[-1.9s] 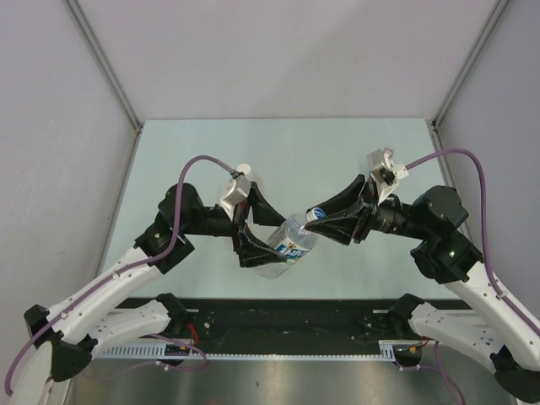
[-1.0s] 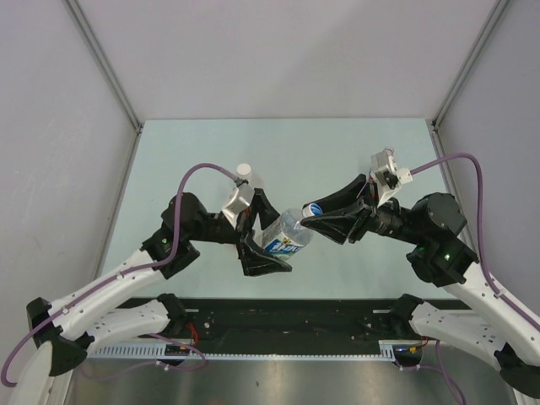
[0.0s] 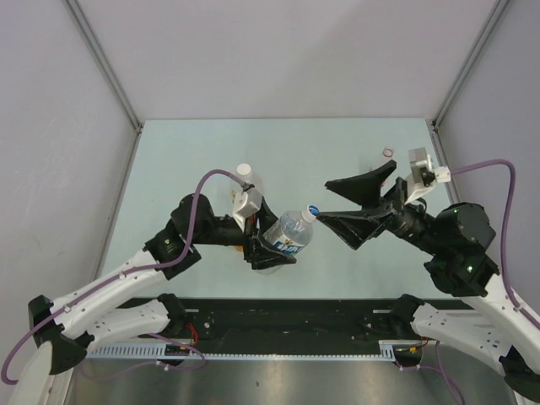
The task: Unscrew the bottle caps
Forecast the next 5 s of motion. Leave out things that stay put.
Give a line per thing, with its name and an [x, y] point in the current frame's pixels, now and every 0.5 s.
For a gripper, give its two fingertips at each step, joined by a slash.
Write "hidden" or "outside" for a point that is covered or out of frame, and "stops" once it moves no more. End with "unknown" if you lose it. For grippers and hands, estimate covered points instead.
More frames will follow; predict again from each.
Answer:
clear water bottle with blue label: [286, 239] [284, 219] [283, 209] [283, 205] [283, 205] [282, 211] [282, 230] [284, 264] [285, 272] [289, 255] [295, 221]
blue and white bottle cap: [311, 212] [305, 191] [300, 181] [299, 177] [299, 178] [301, 184] [304, 204] [309, 242] [313, 251] [315, 232] [314, 195]
robot's left gripper: [296, 236]/[296, 259] [285, 210]/[301, 231] [271, 198]/[292, 214] [272, 199]/[293, 216] [272, 200]/[293, 217] [272, 203]/[292, 220] [290, 225]/[298, 251] [301, 268]/[289, 293] [301, 280]/[285, 302] [302, 258]/[292, 285] [297, 219]/[309, 241]
robot's right gripper: [317, 211]/[326, 182] [323, 171]/[343, 168] [312, 179]/[333, 179] [299, 177]/[319, 177] [296, 176]/[308, 176] [295, 180]/[302, 179] [302, 207]/[305, 199] [305, 249]/[303, 236] [312, 262]/[308, 249] [321, 253]/[321, 214] [332, 183]/[350, 170]

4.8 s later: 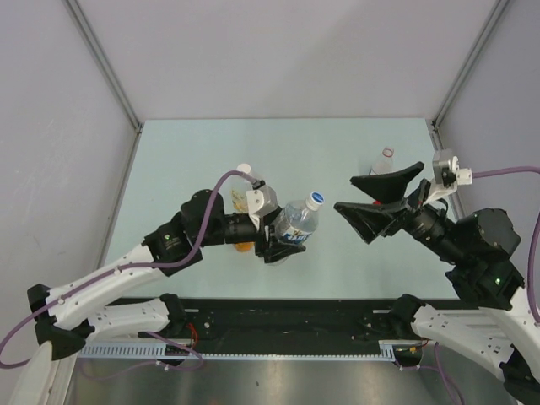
clear water bottle with blue label: [294, 227] [295, 211] [292, 212] [292, 212] [292, 212] [292, 213] [292, 230] [291, 264] [296, 280] [298, 274] [296, 240]
blue and white bottle cap: [316, 200] [311, 186] [309, 185] [309, 185] [309, 185] [310, 186] [315, 203] [320, 242] [329, 260] [328, 255] [320, 215]
robot's left gripper: [300, 224]/[306, 248] [283, 205]/[302, 224] [280, 203]/[300, 221] [280, 204]/[300, 221] [280, 204]/[300, 221] [280, 204]/[300, 222] [293, 219]/[306, 244] [306, 266]/[296, 293] [313, 287]/[293, 305] [312, 283]/[295, 304] [308, 244]/[302, 272]
robot's right gripper: [334, 201]/[349, 177] [318, 176]/[338, 174] [306, 179]/[325, 178] [304, 180]/[317, 179] [301, 181]/[315, 180] [307, 182]/[313, 181] [307, 200]/[311, 194] [312, 249]/[309, 237] [324, 268]/[319, 254] [326, 268]/[319, 252] [321, 257]/[316, 224]

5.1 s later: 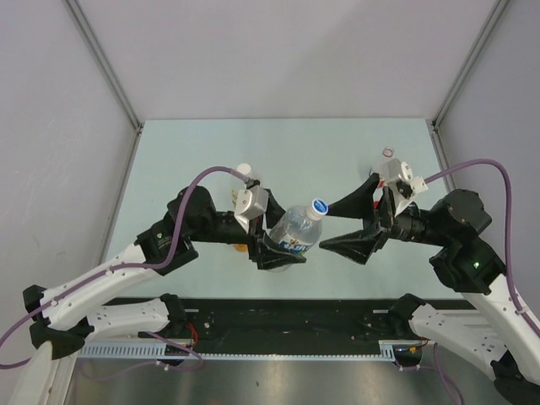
clear water bottle with blue label: [295, 234] [288, 207] [289, 208] [290, 208] [290, 209] [290, 210] [289, 237] [292, 272] [295, 274] [294, 258] [289, 215]
blue and white bottle cap: [318, 208] [304, 178] [308, 183] [307, 182] [307, 183] [308, 185] [314, 211] [323, 249] [328, 255] [324, 238] [310, 184]
robot's left gripper: [306, 230]/[306, 258] [283, 201]/[300, 222] [280, 202]/[299, 221] [279, 202]/[298, 220] [279, 202]/[299, 221] [280, 203]/[299, 222] [294, 230]/[302, 257] [308, 275]/[293, 298] [310, 285]/[289, 302] [308, 266]/[289, 292] [297, 210]/[305, 233]
robot's right gripper: [320, 241]/[321, 210] [330, 179]/[344, 170] [312, 176]/[328, 172] [305, 177]/[321, 175] [304, 177]/[315, 176] [305, 179]/[311, 178] [306, 212]/[308, 204] [318, 256]/[314, 243] [326, 267]/[321, 254] [326, 263]/[318, 228] [338, 200]/[348, 178]

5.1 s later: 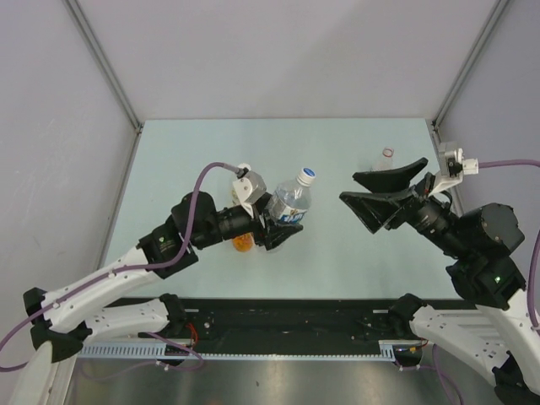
clear water bottle with blue label: [288, 208] [286, 205] [285, 203] [285, 204] [285, 206] [286, 239] [291, 265] [293, 273] [286, 255] [280, 237] [265, 221]
blue and white bottle cap: [307, 175] [303, 177] [301, 175] [301, 177] [302, 179] [311, 213] [321, 244] [332, 260] [354, 261] [348, 169] hidden
robot's left gripper: [291, 205]/[302, 226] [277, 202]/[297, 220] [275, 199]/[295, 216] [275, 200]/[296, 217] [276, 201]/[296, 218] [292, 233]/[297, 260] [310, 276]/[291, 297] [309, 281]/[288, 298] [303, 260]/[286, 282] [293, 234]/[291, 258] [272, 215]/[280, 237]
robot's right gripper: [340, 191]/[352, 173] [309, 176]/[326, 172] [302, 176]/[320, 173] [299, 174]/[312, 172] [299, 176]/[305, 175] [303, 218]/[304, 209] [322, 259]/[317, 247] [329, 265]/[323, 252] [354, 277]/[348, 263] [345, 168]/[352, 166] [349, 197]/[356, 199]

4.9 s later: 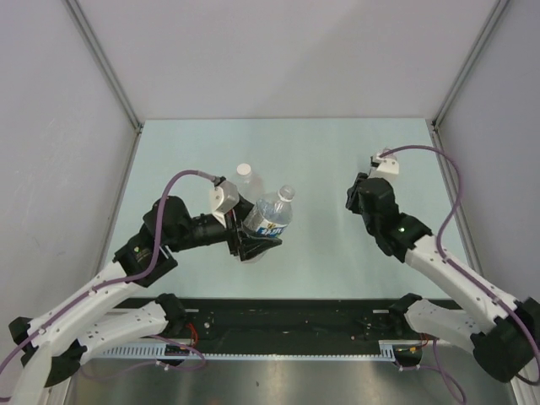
clear water bottle with blue label: [267, 221] [262, 223] [262, 224] [263, 225] [264, 225] [266, 217] [271, 218] [278, 226] [280, 228] [289, 217] [324, 171]
robot's left gripper: [274, 216]/[281, 239] [266, 217]/[275, 238] [266, 220]/[275, 241] [267, 221]/[276, 242] [267, 222]/[277, 242] [269, 214]/[280, 233] [280, 213]/[289, 235] [287, 221]/[293, 244] [288, 223]/[294, 245] [277, 209]/[291, 238] [228, 193]/[250, 225]
robot's right gripper: [352, 191]/[360, 192] [343, 205]/[349, 207] [341, 209]/[347, 211] [338, 201]/[345, 203] [336, 205]/[349, 209] [319, 162]/[336, 164] [319, 188]/[327, 176] [299, 207]/[308, 193] [293, 205]/[298, 200] [301, 201]/[306, 197] [336, 150]/[345, 150]

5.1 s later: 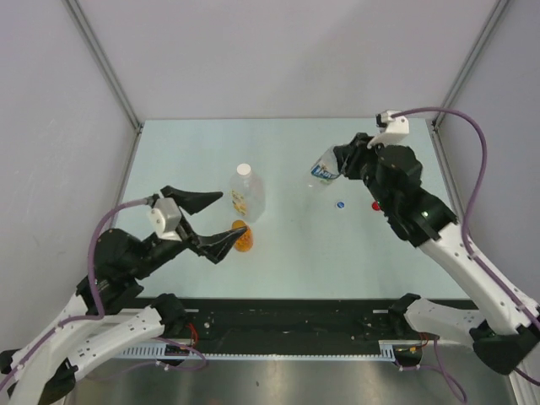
clear water bottle with blue label: [327, 166] [339, 165] stops
robot's left gripper: [225, 193]/[248, 225] [223, 201]/[246, 230] [224, 202]/[247, 231] [226, 203]/[249, 232] [226, 203]/[249, 232] [226, 203]/[250, 232] [201, 195]/[233, 204] [180, 209]/[213, 210] [179, 216]/[211, 217] stops
robot's right gripper: [338, 148]/[348, 148] [346, 144]/[355, 146] [345, 143]/[353, 145] [345, 145]/[354, 147] [340, 145]/[357, 149] [341, 137]/[360, 141] [275, 153]/[298, 149] [241, 177]/[265, 170] [233, 168]/[256, 161] [235, 172]/[253, 166] [252, 166]/[264, 163]

